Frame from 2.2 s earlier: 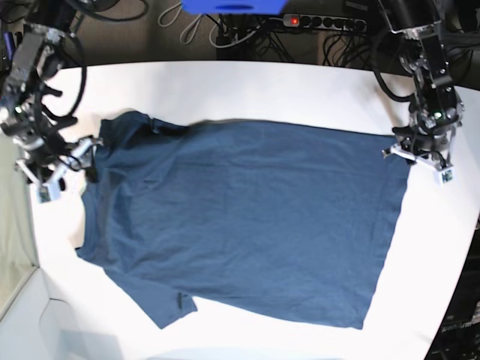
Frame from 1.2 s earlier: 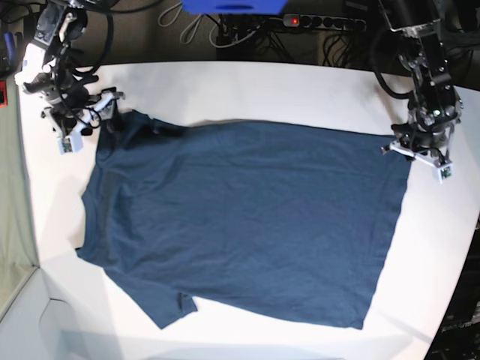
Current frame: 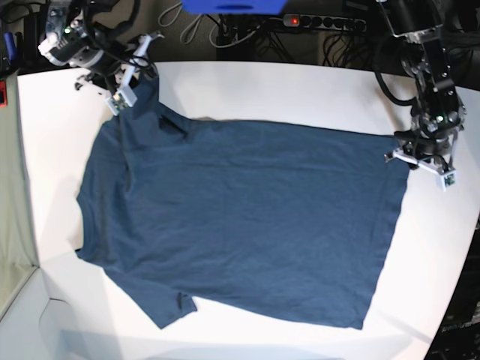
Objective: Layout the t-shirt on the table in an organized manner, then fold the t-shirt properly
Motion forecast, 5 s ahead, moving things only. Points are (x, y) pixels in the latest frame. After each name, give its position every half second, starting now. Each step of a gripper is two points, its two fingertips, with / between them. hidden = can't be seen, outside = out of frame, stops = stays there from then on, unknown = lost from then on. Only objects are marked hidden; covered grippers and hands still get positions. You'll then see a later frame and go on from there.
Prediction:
dark blue t-shirt: (238, 211) (238, 211) (238, 209) (248, 202) (234, 194) (233, 191) (249, 177) (250, 176) (249, 173) stops
robot's left gripper: (421, 164)/(410, 168) (435, 191)/(423, 195) (420, 168)/(410, 173) (436, 164)/(426, 169) (450, 191)/(439, 195) (399, 177)/(388, 181) (422, 140)/(411, 142) (422, 165)/(410, 167) (419, 156)/(407, 158) (426, 169)/(414, 171) (440, 146)/(429, 149)
robot's right gripper: (154, 75)/(136, 85) (85, 104)/(57, 112) (110, 163)/(102, 165) (125, 149)/(121, 150) (97, 145)/(92, 146) (128, 103)/(124, 105) (116, 92)/(112, 95) (122, 150)/(117, 152) (132, 110)/(128, 111) (125, 101)/(120, 104) (135, 174)/(130, 176)

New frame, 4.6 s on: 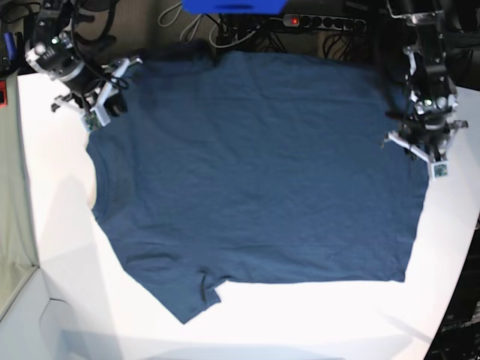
dark blue t-shirt: (250, 169) (250, 171) (250, 173) (248, 176) (246, 180) (239, 183) (233, 186) (229, 188) (229, 188) (232, 188) (239, 187)
robot's left gripper: (424, 155)/(412, 157) (440, 150)/(429, 153) (435, 111)/(424, 113) (423, 118)/(412, 120) (431, 158)/(421, 161) (423, 167)/(413, 170) (423, 155)/(413, 157) (424, 186)/(412, 189) (390, 216)/(379, 217) (390, 230)/(379, 232) (403, 246)/(392, 248)
robot's right gripper: (125, 112)/(120, 115) (137, 183)/(132, 185) (130, 204)/(127, 204) (127, 222)/(123, 222) (112, 233)/(108, 233) (141, 228)/(138, 228) (87, 229)/(84, 228) (89, 226)/(85, 225) (98, 203)/(94, 203) (102, 167)/(97, 168) (104, 140)/(100, 141)

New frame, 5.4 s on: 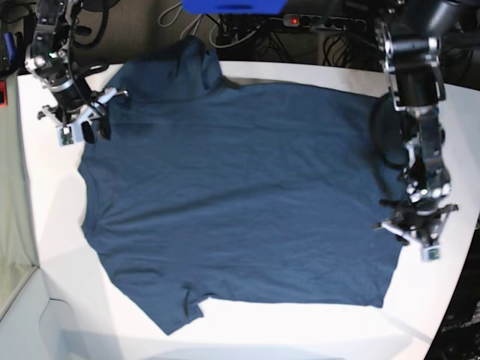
dark blue t-shirt: (239, 187) (240, 187) (241, 187) (241, 187) (241, 187) (241, 187) (241, 187) (241, 187) (240, 186) (237, 193) (233, 209)
robot's left gripper: (416, 241)/(404, 243) (459, 148)/(425, 159) (451, 118)/(418, 123) (446, 122)/(414, 128) (433, 123)/(420, 125) (424, 123)/(422, 124) (424, 123)/(422, 124) (424, 123)/(422, 124) (418, 124)/(416, 124) (423, 138)/(422, 138) (429, 177)/(427, 177)
robot's right gripper: (107, 139)/(93, 142) (89, 131)/(68, 133) (96, 112)/(76, 115) (92, 108)/(72, 111) (112, 98)/(91, 103) (139, 78)/(118, 84) (152, 66)/(131, 71) (150, 76)/(143, 77) (131, 86)/(130, 87) (110, 120)/(109, 120) (102, 144)/(100, 144)

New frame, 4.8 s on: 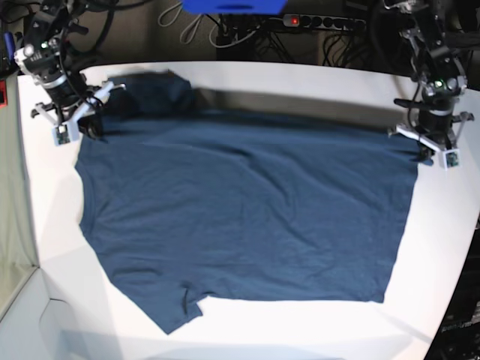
dark blue t-shirt: (235, 204) (230, 216) (232, 221) (233, 224) stops
robot's left gripper: (426, 159)/(424, 159) (430, 197)/(428, 197) (425, 219)/(423, 220) (417, 211)/(415, 212) (416, 204)/(405, 208) (429, 201)/(398, 208) (438, 172)/(408, 181) (436, 176)/(407, 184) (412, 188)/(393, 190) (407, 189)/(405, 189) (409, 188)/(408, 188)
robot's right gripper: (100, 137)/(98, 137) (106, 147)/(104, 148) (117, 171)/(115, 171) (119, 191)/(118, 191) (126, 191)/(118, 193) (126, 175)/(102, 181) (124, 151)/(100, 155) (114, 150)/(90, 154) (110, 150)/(87, 153) (106, 151)/(82, 153) (99, 154)/(78, 155)

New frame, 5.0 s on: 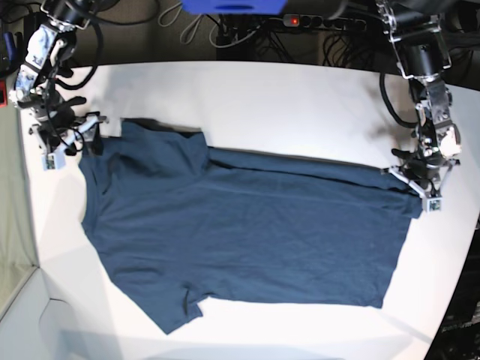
dark blue t-shirt: (233, 225) (233, 225) (234, 220) (234, 230) (233, 242) (232, 245) (230, 224) (228, 213) (228, 226) (227, 220) (231, 188)
robot's left gripper: (409, 188)/(408, 188) (409, 186)/(407, 186) (417, 181)/(415, 181) (434, 237)/(432, 237) (435, 232)/(433, 232) (441, 234)/(439, 234) (413, 214)/(411, 214) (395, 197)/(394, 195) (429, 234)/(427, 233) (418, 205)/(416, 204) (422, 150)/(421, 149)
robot's right gripper: (99, 154)/(78, 155) (101, 144)/(83, 145) (86, 132)/(85, 132) (67, 185)/(65, 186) (78, 166)/(77, 167) (64, 197)/(62, 198) (69, 179)/(67, 180) (82, 148)/(81, 150) (72, 191)/(70, 192) (75, 155)/(73, 156) (60, 116)/(58, 117)

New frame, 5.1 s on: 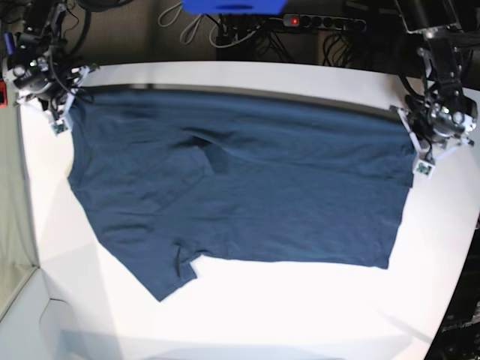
dark blue t-shirt: (233, 181) (237, 170) (236, 167) (232, 165) (222, 164) stops
robot's left gripper: (421, 138)/(419, 137) (415, 104)/(413, 103) (413, 99)/(411, 98) (428, 109)/(402, 96) (450, 129)/(413, 115) (455, 141)/(418, 129) (461, 168)/(422, 157) (459, 208)/(420, 201) (429, 242)/(393, 241) (413, 231)/(379, 231) (408, 226)/(375, 227)
robot's right gripper: (71, 104)/(69, 105) (78, 91)/(77, 92) (80, 85)/(77, 86) (76, 86)/(51, 92) (60, 88)/(35, 93) (65, 92)/(40, 99) (59, 144)/(33, 149) (90, 188)/(64, 197) (122, 237)/(99, 243) (113, 248)/(89, 250) (100, 233)/(77, 230)

